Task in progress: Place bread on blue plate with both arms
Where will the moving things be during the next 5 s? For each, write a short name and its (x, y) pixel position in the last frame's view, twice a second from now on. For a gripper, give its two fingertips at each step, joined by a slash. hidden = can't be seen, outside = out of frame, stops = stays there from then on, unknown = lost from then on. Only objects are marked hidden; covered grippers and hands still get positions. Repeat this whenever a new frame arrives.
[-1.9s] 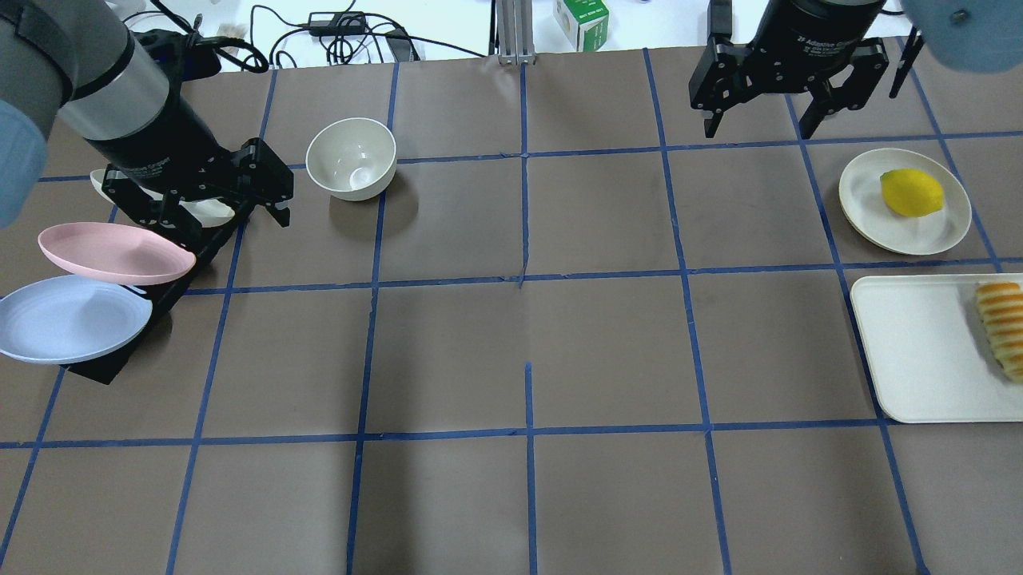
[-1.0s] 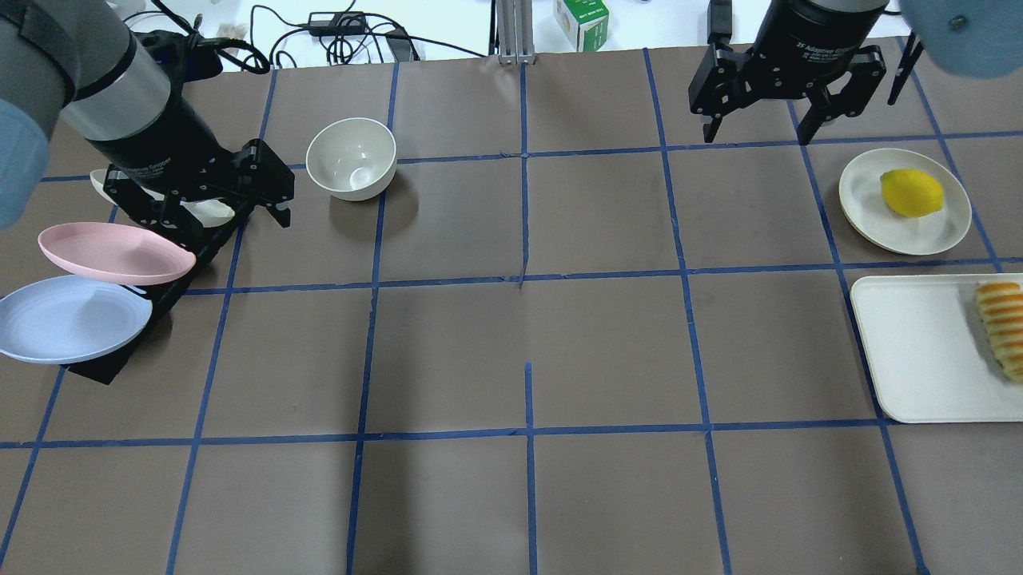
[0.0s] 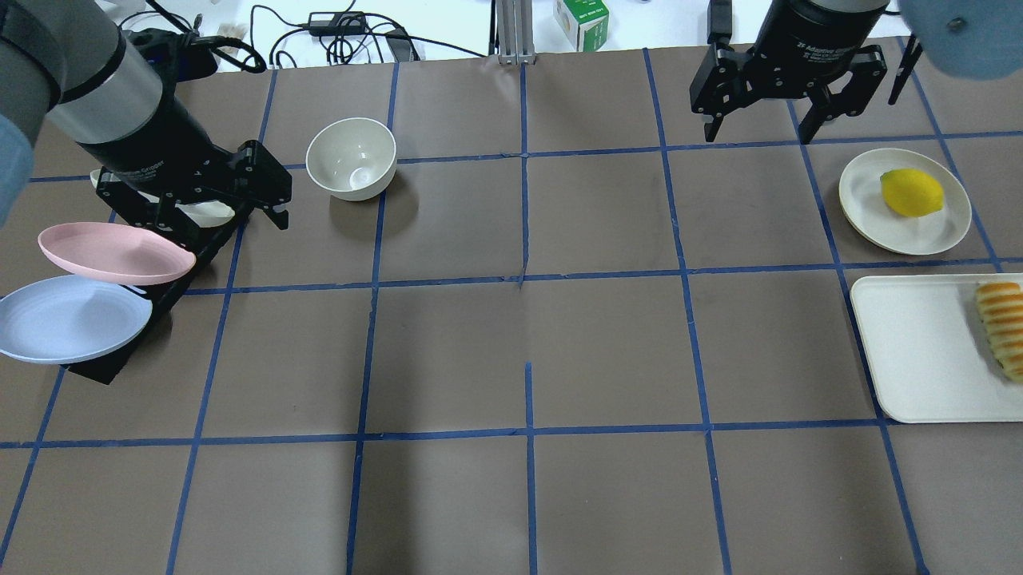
robot's left gripper: (200, 241)/(282, 226) (199, 241)/(281, 227) (131, 232)/(212, 213) outside/(32, 215) outside outside outside/(6, 285) outside/(37, 297) outside/(43, 301) outside/(40, 302) (17, 322)/(21, 319)
robot's right gripper: (710, 136)/(797, 138) (711, 136)/(797, 138) (711, 136)/(798, 138) (712, 137)/(798, 140) (713, 139)/(799, 142) (719, 139)/(805, 142) (814, 156)/(898, 157) (932, 209)/(1010, 209) outside (1010, 314)/outside (994, 326)/outside

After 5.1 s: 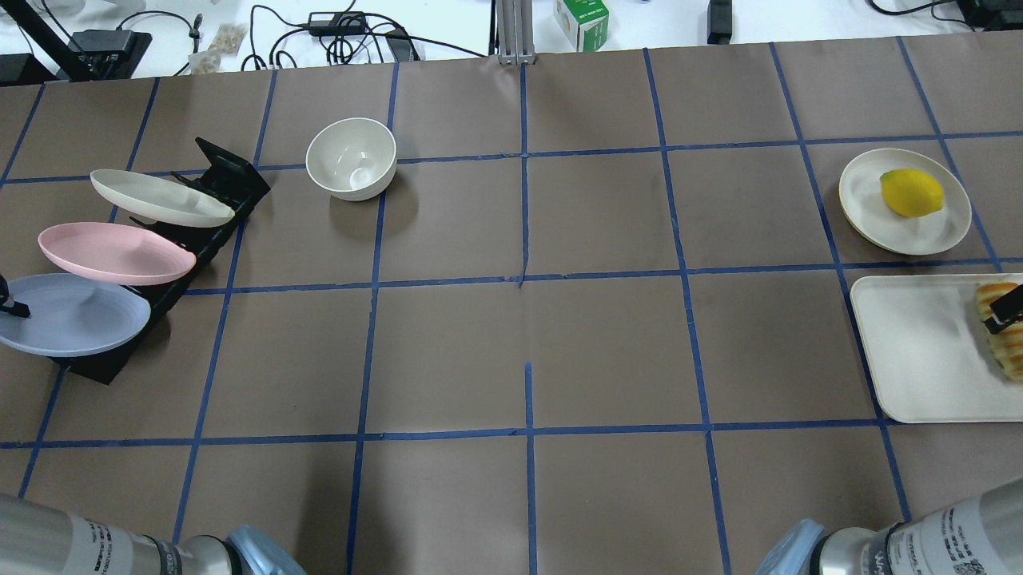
blue plate: (67, 315) (41, 310) (9, 337) (55, 295) (123, 235) (229, 179) (376, 181) (472, 215) (519, 246) (540, 261) (550, 265)
striped bread roll: (1005, 329) (1005, 329) (1012, 330) (1015, 317) (1018, 301) (1019, 283) (983, 261) (930, 251) (898, 252) (836, 248) (778, 261)
robot's left gripper: (13, 320)/(16, 318) outside outside outside outside (186, 180)/(187, 179) (335, 184)/(336, 183) (434, 219)/(435, 218) (481, 248)/(483, 247) (498, 257)/(501, 255) (474, 247)/(507, 223)
robot's right gripper: (992, 326)/outside (988, 329)/outside (1004, 331)/outside (1016, 324)/outside outside outside (969, 253)/(978, 252) (916, 244)/(924, 243) (893, 249)/(901, 248) (825, 247)/(833, 247) (771, 259)/(779, 260)

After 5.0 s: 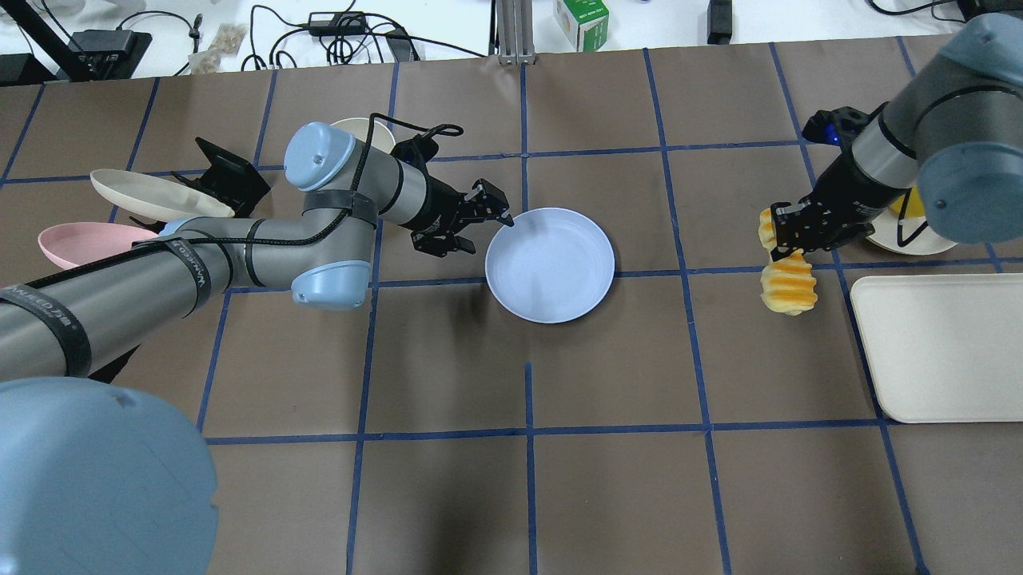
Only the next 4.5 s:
striped bread roll: (785, 260) (681, 269) (584, 278) (566, 274) (557, 270) stops
robot's left gripper: (479, 248)/(508, 227) (404, 227)/(448, 198) (299, 212)/(356, 189) (229, 170)/(302, 146) (212, 198)/(292, 176) (208, 231)/(290, 217) (195, 245)/(279, 231) stops
robot's right gripper: (776, 259)/(784, 260) (682, 257)/(691, 258) (572, 265)/(579, 266) (551, 260)/(558, 261) (541, 261)/(568, 265) (538, 225)/(594, 234) (636, 170)/(705, 174) (704, 165)/(789, 164) (704, 184)/(788, 181) (698, 181)/(781, 178)

